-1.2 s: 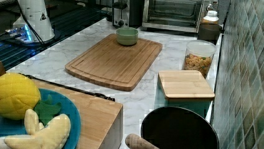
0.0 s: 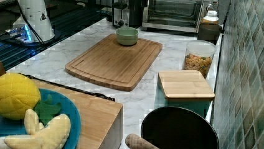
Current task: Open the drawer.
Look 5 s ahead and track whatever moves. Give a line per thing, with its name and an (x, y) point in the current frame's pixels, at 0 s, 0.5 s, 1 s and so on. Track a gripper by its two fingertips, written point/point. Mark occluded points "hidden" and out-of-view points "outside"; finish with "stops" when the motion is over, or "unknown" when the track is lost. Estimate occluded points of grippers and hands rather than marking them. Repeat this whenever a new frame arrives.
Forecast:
wooden drawer with black handle: (43, 116) (43, 116) (43, 116) (43, 116) (43, 116) (43, 116) (43, 116) (43, 116) (43, 116) (54, 103) (64, 92)
black robot gripper: outside (111, 33)/(122, 27) (78, 51)/(98, 43) (71, 62)/(91, 55) (64, 73)/(84, 66) (57, 84)/(77, 78) (55, 88)/(77, 84) (55, 91)/(80, 87) (55, 91)/(82, 88) (71, 80)/(95, 77) (84, 70)/(104, 68)

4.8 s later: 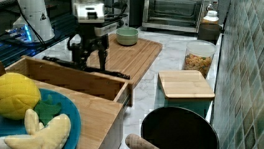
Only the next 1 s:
wooden drawer with black handle: (61, 95) (69, 87) (77, 78)
black robot gripper: (80, 73)/(103, 70) (89, 65)/(107, 64) (97, 58)/(111, 58)

